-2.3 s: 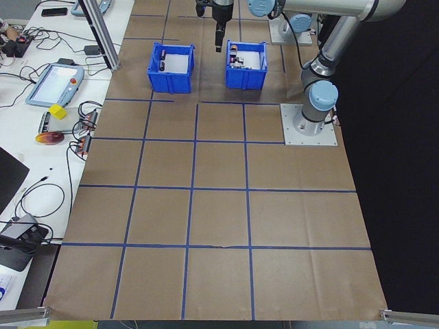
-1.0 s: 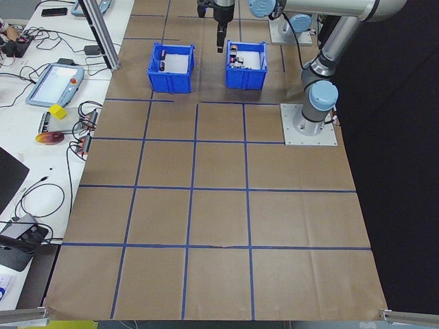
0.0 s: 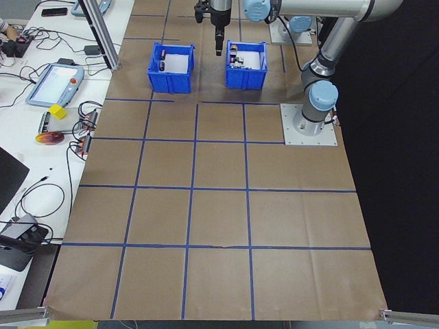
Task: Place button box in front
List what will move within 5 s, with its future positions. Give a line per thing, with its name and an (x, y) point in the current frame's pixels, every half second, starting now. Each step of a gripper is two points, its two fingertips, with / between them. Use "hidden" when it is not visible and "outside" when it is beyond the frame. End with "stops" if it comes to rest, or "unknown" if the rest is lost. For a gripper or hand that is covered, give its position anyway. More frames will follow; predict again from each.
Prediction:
blue bin with dark cylinders: (171, 68) (171, 68) (171, 68) (171, 68) (171, 68) (171, 67) (170, 66) (169, 64) (168, 57) (169, 36) (170, 15)
left gripper: outside outside (182, 5)/(198, 10) (183, 28)/(202, 30) (183, 48)/(202, 49) (183, 61)/(200, 61) (184, 60)/(196, 60) (185, 59)/(192, 59) (185, 52)/(189, 52) (185, 30)/(189, 30) (185, 9)/(189, 9)
right gripper: (219, 46)/(219, 56) (227, 47)/(236, 56) (236, 47)/(253, 55) (249, 45)/(268, 49) (255, 48)/(274, 51) (259, 51)/(278, 53) (258, 54)/(277, 55) (257, 56)/(275, 57) (256, 58)/(273, 58) (258, 59)/(269, 59) (260, 59)/(265, 60)

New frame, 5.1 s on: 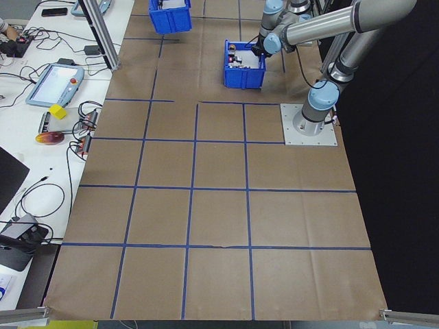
blue bin with buttons: (244, 64) (227, 65) (206, 63) (183, 60) (178, 61) (174, 62) stops
blue bin with dark cylinders: (170, 11) (187, 6) (199, 4) (202, 6) (204, 6) (205, 6) (210, 7) (215, 9) (221, 16) (226, 24) (229, 35)
left gripper: (185, 4)/(189, 4) outside outside outside outside outside outside (229, 3)/(232, 3) (235, 10)/(239, 10) (241, 18)/(244, 18) (244, 29)/(248, 29)
right gripper: (260, 59)/(264, 60) (243, 59)/(247, 60) (222, 58)/(226, 59) (199, 55)/(204, 56) (192, 55)/(201, 56) (186, 55)/(198, 57) (192, 47)/(204, 52) (198, 39)/(210, 49) (213, 41)/(218, 51) (225, 43)/(225, 53) (231, 43)/(231, 53)

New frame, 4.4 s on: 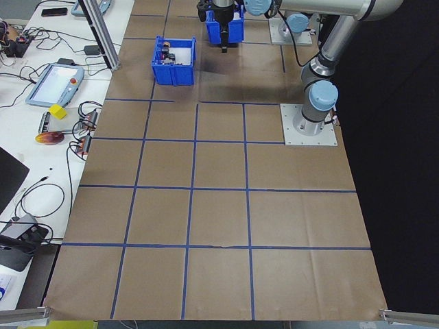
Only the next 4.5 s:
blue bin with dark cylinders: (225, 23) (228, 33) (230, 45) (231, 50) (231, 53) stops
left gripper: (240, 16)/(244, 16) (244, 27)/(247, 27) (245, 39)/(252, 39) (242, 39)/(252, 40) (238, 36)/(250, 37) (234, 34)/(248, 35) outside outside outside outside
right gripper: (224, 43)/(224, 53) (231, 43)/(231, 53) (234, 44)/(235, 54) (235, 43)/(235, 53) (234, 42)/(235, 52) stops

